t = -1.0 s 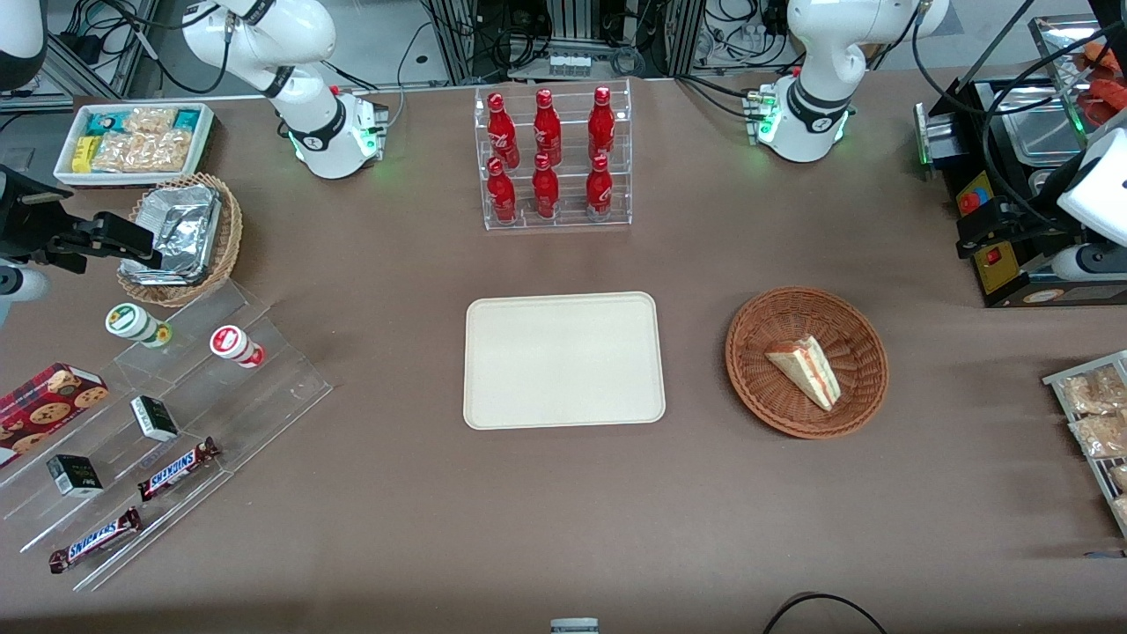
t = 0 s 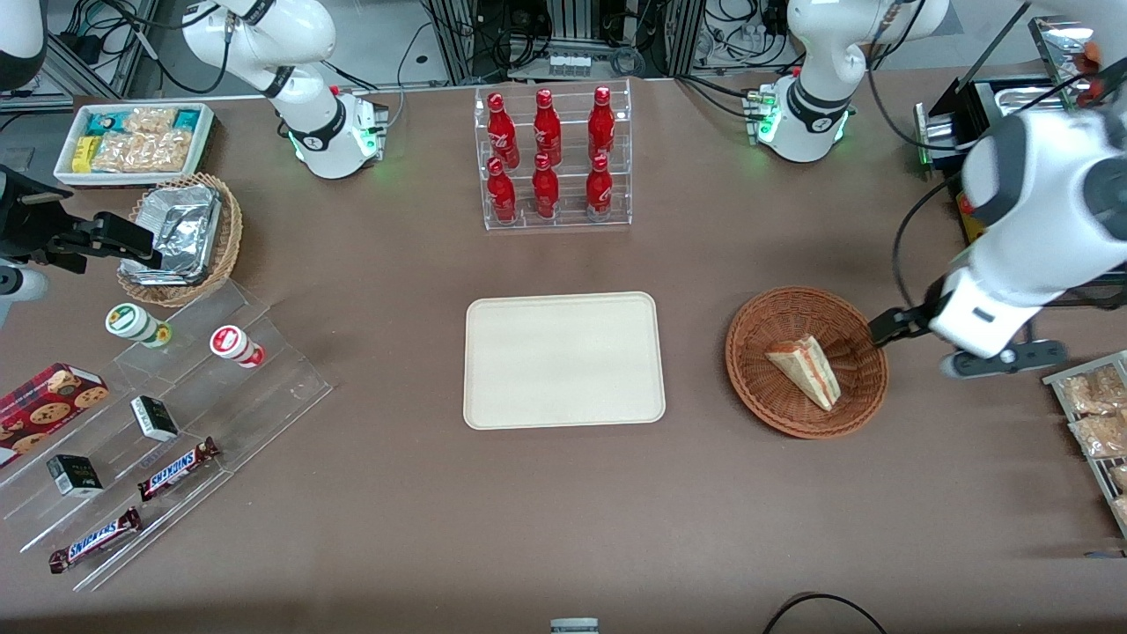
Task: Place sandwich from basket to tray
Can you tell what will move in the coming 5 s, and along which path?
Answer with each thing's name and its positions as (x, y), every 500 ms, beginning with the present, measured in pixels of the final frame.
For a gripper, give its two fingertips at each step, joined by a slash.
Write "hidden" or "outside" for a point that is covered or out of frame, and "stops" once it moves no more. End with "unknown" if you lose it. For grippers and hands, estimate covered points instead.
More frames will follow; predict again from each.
triangular sandwich: (805, 370) (805, 370) (805, 370) (805, 370) (810, 372) (773, 371) (684, 364) (620, 355) (560, 347) stops
gripper: (878, 343)/(938, 334) (814, 369)/(858, 347) (792, 369)/(833, 347) (784, 370)/(822, 350) (803, 362)/(818, 354) (783, 356)/(792, 352) (641, 335)/(650, 334) (574, 335)/(582, 335) (556, 330)/(565, 330) (548, 331)/(572, 333) (536, 333)/(585, 335)

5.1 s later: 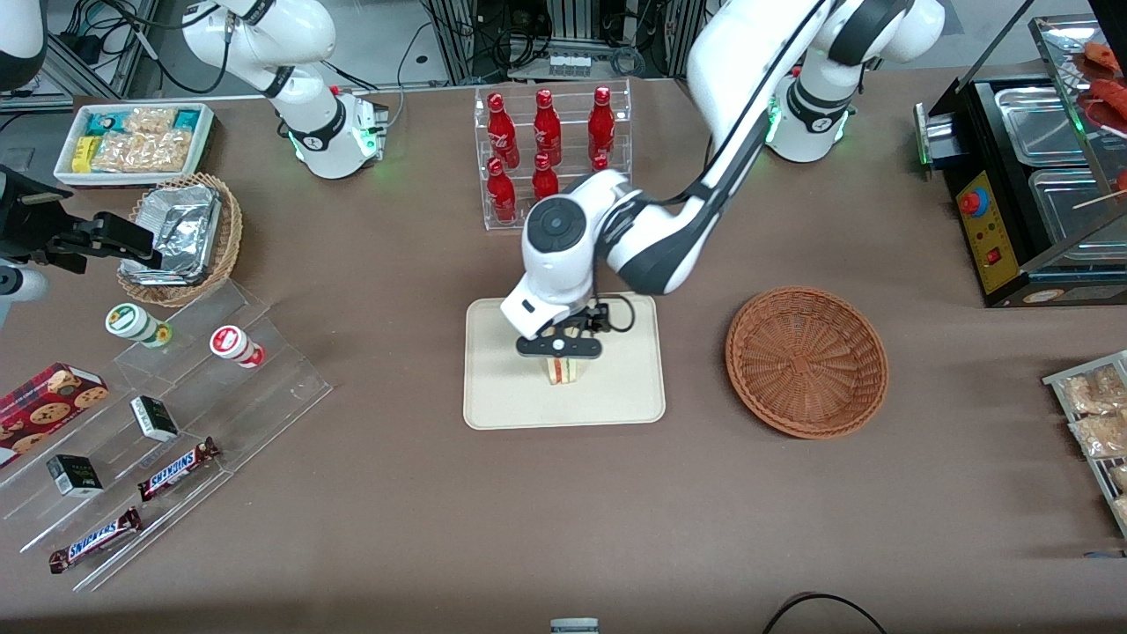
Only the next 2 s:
gripper: (540, 334)/(590, 335) (629, 334)/(690, 324) (772, 304)/(841, 294) (869, 281)/(943, 277) (927, 254)/(1003, 255)

